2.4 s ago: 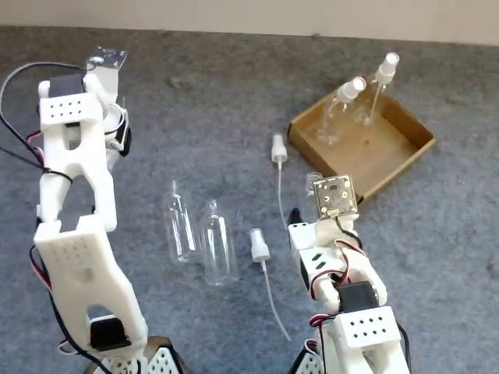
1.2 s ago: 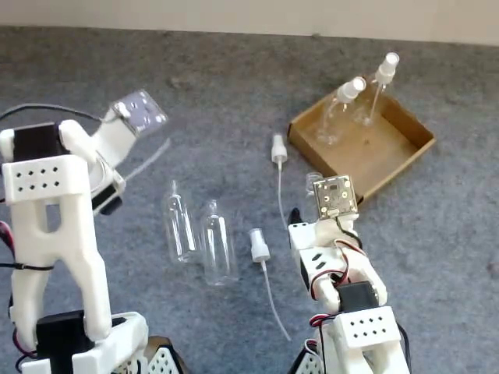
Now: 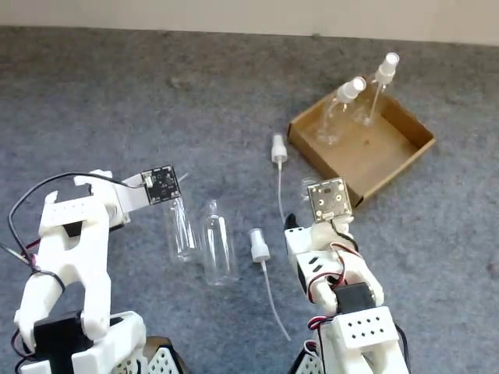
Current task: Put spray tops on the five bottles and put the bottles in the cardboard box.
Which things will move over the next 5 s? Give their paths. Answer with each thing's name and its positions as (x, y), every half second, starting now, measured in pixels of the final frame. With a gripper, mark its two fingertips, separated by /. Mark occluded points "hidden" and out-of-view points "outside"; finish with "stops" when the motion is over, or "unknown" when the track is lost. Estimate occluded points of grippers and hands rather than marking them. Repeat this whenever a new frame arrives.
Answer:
white spray top with tube: (144, 204) (143, 202) (115, 176) (125, 203) (130, 226) (119, 234) (116, 236) stops
left gripper: (119, 229)/(111, 213) (118, 227)/(110, 211) (92, 205)/(83, 190) (100, 231)/(91, 217) (105, 254)/(97, 240) (98, 262)/(89, 249) (97, 264)/(87, 251) (97, 268)/(85, 248) (88, 275)/(70, 250) (71, 275)/(41, 235) (65, 285)/(30, 254)

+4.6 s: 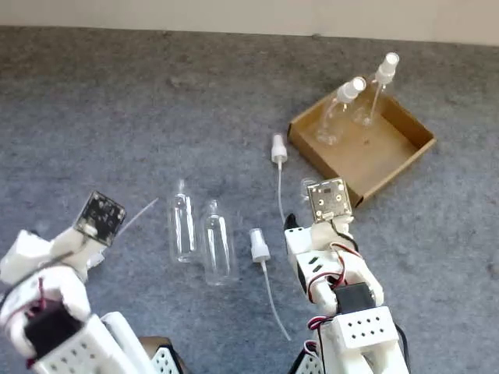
left gripper: (67, 274)/(34, 231) (65, 288)/(29, 259) (66, 281)/(28, 258) (68, 273)/(27, 256) (67, 257)/(22, 242) (104, 265)/(53, 264) (111, 249)/(63, 269) (113, 238)/(70, 272) (116, 235)/(77, 277) (119, 231)/(84, 283) (114, 232)/(89, 264)

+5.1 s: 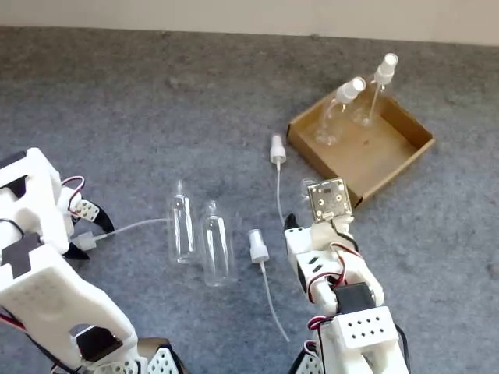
white spray top with tube: (115, 232) (105, 229) (97, 224) (97, 224) (89, 214) stops
left gripper: (112, 233)/(90, 259) (91, 234)/(70, 255) (77, 238)/(62, 250) (77, 238)/(62, 250) (76, 235)/(61, 247) (73, 231)/(57, 242) (69, 234)/(53, 238) (66, 233)/(51, 232) (58, 231)/(44, 228) (86, 252)/(55, 241) (85, 251)/(56, 237)

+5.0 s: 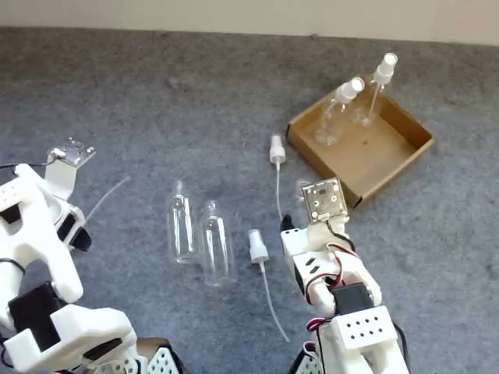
white spray top with tube: (90, 217) (93, 218) (93, 218) (93, 213) (96, 198) (99, 184) (102, 180) (94, 166) (87, 156) stops
left gripper: (85, 251)/(56, 237) (83, 252)/(61, 234) (82, 253)/(63, 235) (78, 245)/(64, 227) (77, 226)/(65, 207) (75, 207)/(66, 188) (77, 200)/(69, 182) (74, 188)/(63, 172) (78, 180)/(57, 168) (85, 179)/(53, 175) (80, 174)/(48, 186)

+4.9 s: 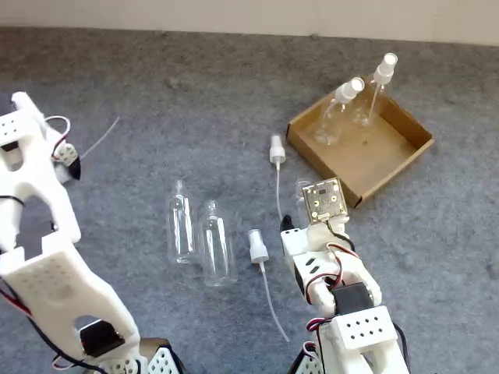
white spray top with tube: (83, 155) (83, 155) (83, 155) (85, 156) (87, 167) (88, 176) (82, 194) (83, 201) stops
left gripper: (79, 179)/(48, 185) (83, 153)/(45, 191) (81, 157)/(45, 205) (80, 157)/(48, 203) (75, 170)/(51, 194) (74, 176)/(51, 189) (76, 187)/(54, 189) (77, 191)/(55, 189) (85, 191)/(55, 190) (94, 188)/(52, 190) (87, 178)/(45, 183)

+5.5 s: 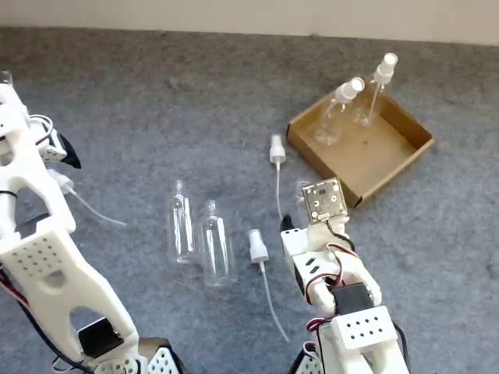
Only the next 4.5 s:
white spray top with tube: (83, 199) (83, 199) (83, 199) (83, 199) (84, 199) (85, 199) (95, 201) (112, 205) (133, 198) (151, 178)
clear plastic bottle: (307, 215) (307, 215) (307, 215) (307, 215) (307, 215) (307, 215) (307, 215) (307, 215) (303, 212) (293, 204)
left gripper: (80, 168)/(37, 177) (92, 162)/(43, 175) (83, 174)/(43, 191) (77, 173)/(42, 194) (77, 176)/(48, 195) (76, 181)/(54, 194) (89, 185)/(68, 193) (111, 189)/(89, 193) (136, 178)/(113, 180) (157, 149)/(135, 150)
right gripper: (287, 215)/(324, 206) (287, 215)/(324, 206) (287, 215)/(324, 206) (287, 215)/(324, 206) (287, 215)/(324, 206) (287, 215)/(324, 206) (287, 215)/(324, 206) (287, 215)/(324, 206) (282, 210)/(319, 200) (269, 198)/(307, 187)

